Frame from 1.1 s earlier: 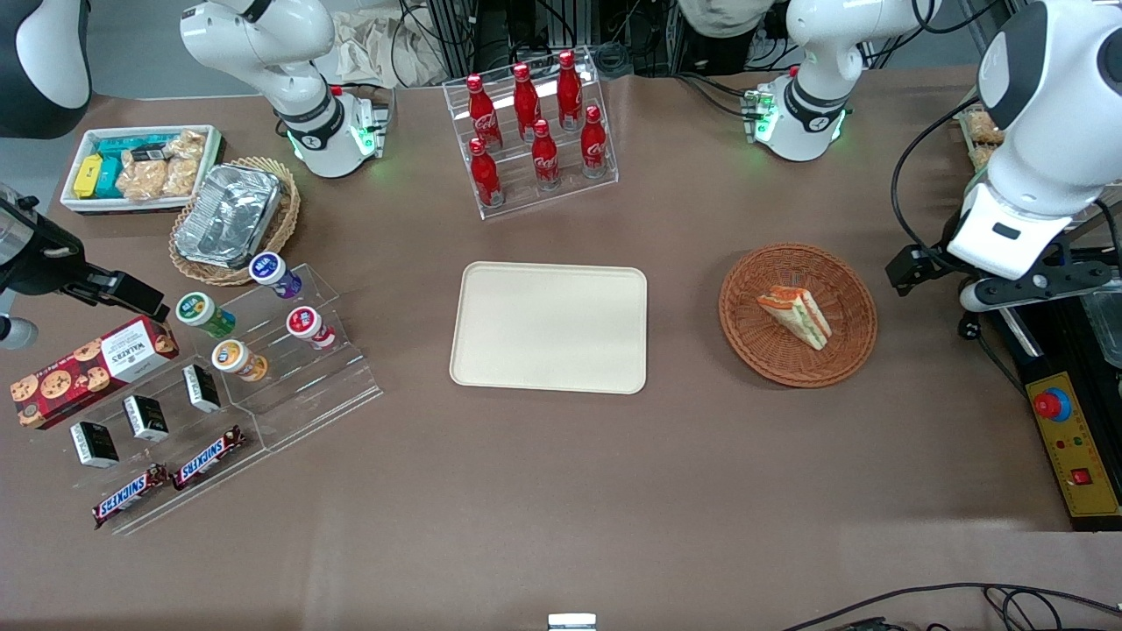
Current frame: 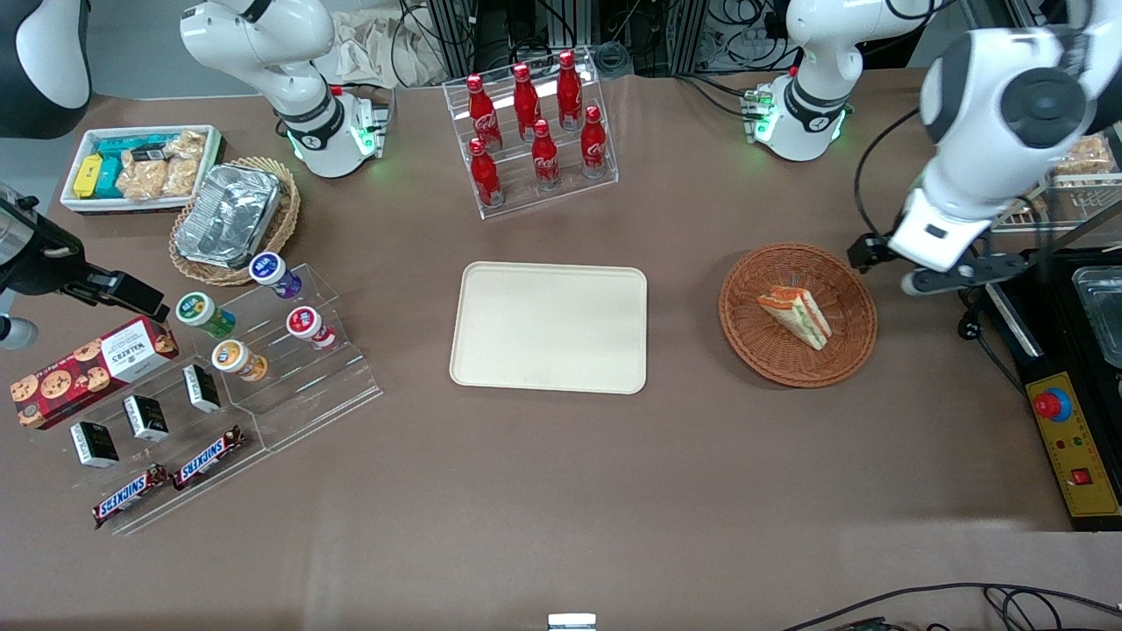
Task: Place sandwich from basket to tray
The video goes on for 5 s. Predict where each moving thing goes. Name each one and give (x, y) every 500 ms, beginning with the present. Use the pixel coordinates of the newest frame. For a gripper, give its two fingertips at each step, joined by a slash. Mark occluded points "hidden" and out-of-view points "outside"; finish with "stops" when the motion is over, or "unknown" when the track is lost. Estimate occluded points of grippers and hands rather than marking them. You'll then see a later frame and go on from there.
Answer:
wrapped triangular sandwich: (796, 315) (796, 315) (796, 315) (796, 315) (796, 316) (794, 317) (817, 305) (840, 293) (852, 280) (809, 269) (751, 277)
gripper: (860, 269)/(920, 257) (822, 269)/(868, 247) (798, 301)/(835, 274) (785, 315)/(817, 287) (778, 320)/(807, 294) (780, 315)/(791, 305) (801, 303)/(808, 297) (837, 282)/(844, 277) (846, 271)/(853, 265) (799, 253)/(807, 248) (719, 239)/(729, 236)

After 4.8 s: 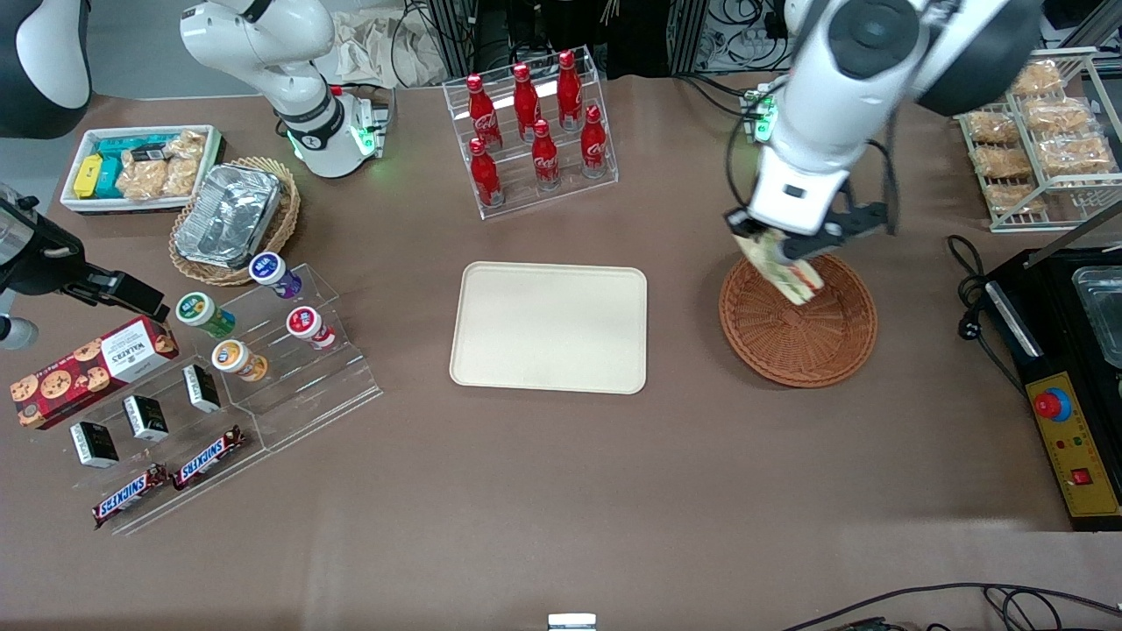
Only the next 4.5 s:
wrapped triangular sandwich: (780, 265) (697, 300) (637, 328) (616, 339) stops
gripper: (756, 240)/(765, 236) (658, 263)/(667, 261) (617, 294)/(625, 295) (607, 304)/(615, 306) (610, 314)/(617, 316) (603, 314)/(631, 323) (665, 306)/(719, 315) (798, 286)/(863, 286) (883, 291)/(951, 281) (927, 267)/(998, 255)

